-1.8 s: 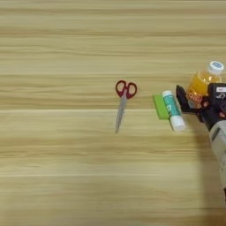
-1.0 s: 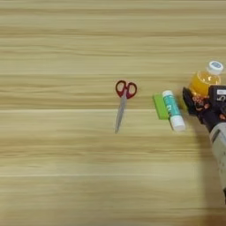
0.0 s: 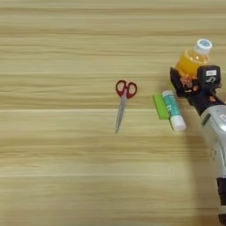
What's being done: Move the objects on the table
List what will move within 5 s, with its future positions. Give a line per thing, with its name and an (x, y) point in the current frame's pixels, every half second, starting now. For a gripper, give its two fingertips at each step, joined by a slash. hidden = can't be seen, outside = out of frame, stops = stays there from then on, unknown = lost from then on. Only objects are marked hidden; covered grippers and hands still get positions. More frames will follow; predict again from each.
orange juice bottle: (190, 66) (157, 65) (119, 77) (98, 89) (93, 93) stops
black robot gripper: (171, 67)/(195, 64) (139, 67)/(163, 62) (102, 80)/(125, 72) (82, 93)/(104, 84) (78, 98)/(99, 88) (81, 102)/(104, 91) (86, 107)/(111, 93) (91, 111)/(118, 95) (99, 117)/(126, 100) (108, 122)/(135, 106) (114, 120)/(141, 105)

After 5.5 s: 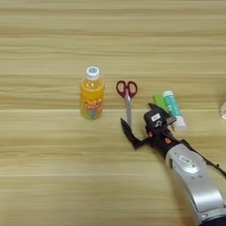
clear water bottle with red cap: (224, 110) hidden hidden (224, 110) (224, 110) (224, 111) (224, 111) (224, 104) (224, 97) (216, 84) (191, 73)
black robot gripper: (121, 118)/(148, 103) (152, 85)/(186, 74) (183, 52)/(224, 44) outside outside outside outside outside outside (207, 74)/(220, 73) (171, 72)/(196, 68)

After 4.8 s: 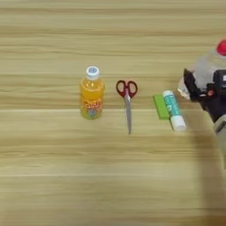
clear water bottle with red cap: (204, 71) (170, 76) (164, 82) (158, 88) (155, 91) stops
green rectangular block: (161, 107) (161, 107) hidden hidden hidden hidden hidden (166, 108) stops
black robot gripper: (185, 69)/(210, 66) (151, 76)/(176, 72) (146, 83)/(170, 78) (141, 89)/(164, 83) (137, 91)/(164, 84) (133, 91)/(168, 82) (135, 88)/(171, 80) (143, 94)/(176, 86) (161, 105)/(196, 99) (166, 114)/(201, 111) (163, 120)/(196, 117)

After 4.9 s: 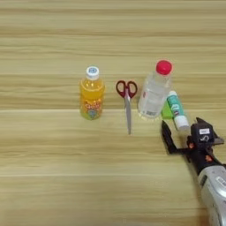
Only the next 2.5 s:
teal and white glue stick: (178, 111) (178, 111) (178, 111) (177, 110) (177, 110) (181, 107)
black robot gripper: (163, 120)/(197, 118) (163, 119)/(195, 117) (166, 119)/(191, 118) (171, 119)/(186, 118) (173, 119)/(186, 118) (176, 117)/(190, 116)

